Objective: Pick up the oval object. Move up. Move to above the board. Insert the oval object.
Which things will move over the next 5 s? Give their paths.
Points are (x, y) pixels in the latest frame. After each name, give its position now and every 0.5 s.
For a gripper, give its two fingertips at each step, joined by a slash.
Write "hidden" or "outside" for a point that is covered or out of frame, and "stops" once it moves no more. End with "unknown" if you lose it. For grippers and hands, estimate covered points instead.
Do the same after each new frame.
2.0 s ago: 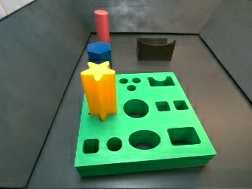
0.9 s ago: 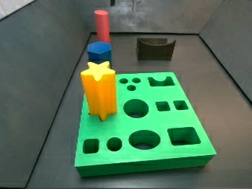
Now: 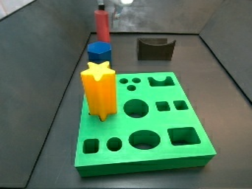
red oval peg: (103, 32) (103, 32) (101, 31) (101, 31) (101, 29) (101, 22) (102, 13) hidden hidden hidden (111, 0)
gripper: (116, 27)/(103, 19) (106, 32)/(96, 23) (103, 31)/(96, 26) (103, 31)/(97, 27) (102, 30)/(96, 26) (101, 20)/(95, 16) (104, 1)/outside outside outside outside outside

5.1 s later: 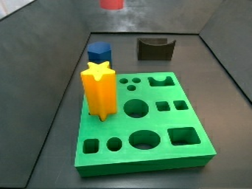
red oval peg: (111, 0) (114, 0) (116, 0) (120, 0) (120, 22) (109, 26) (116, 26) (120, 35) (123, 48) (128, 64) (138, 68)
gripper: outside outside outside outside outside/(106, 0) (128, 4)/(93, 6) outside/(99, 1) (144, 9)/(104, 14) (145, 30)/(107, 35) (150, 61)/(114, 66) (161, 64)/(127, 69)

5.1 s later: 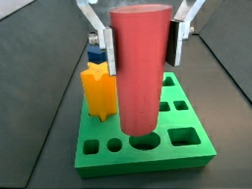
red oval peg: (140, 68) (148, 77) (156, 86) (159, 92) (156, 94) (153, 96) (151, 97) (151, 99) (151, 100) (135, 100) (112, 109)
green board with shaped holes: (140, 122) (140, 122) (140, 122) (140, 122) (140, 122) (140, 122) (140, 122) (141, 122) (141, 122) (132, 119) (117, 122)
yellow star peg: (100, 91) (100, 91) (100, 91) (100, 91) (100, 91) (100, 91) (100, 91) (100, 91) (100, 92) (93, 87) (78, 89)
gripper: (162, 65)/(128, 70) (166, 76)/(135, 81) (175, 88)/(145, 92) (179, 88)/(152, 89) (176, 90)/(150, 91) (171, 94)/(144, 95) (166, 100)/(138, 100) (169, 99)/(141, 100) (166, 93)/(140, 94) (149, 93)/(125, 93) (123, 107)/(97, 108)

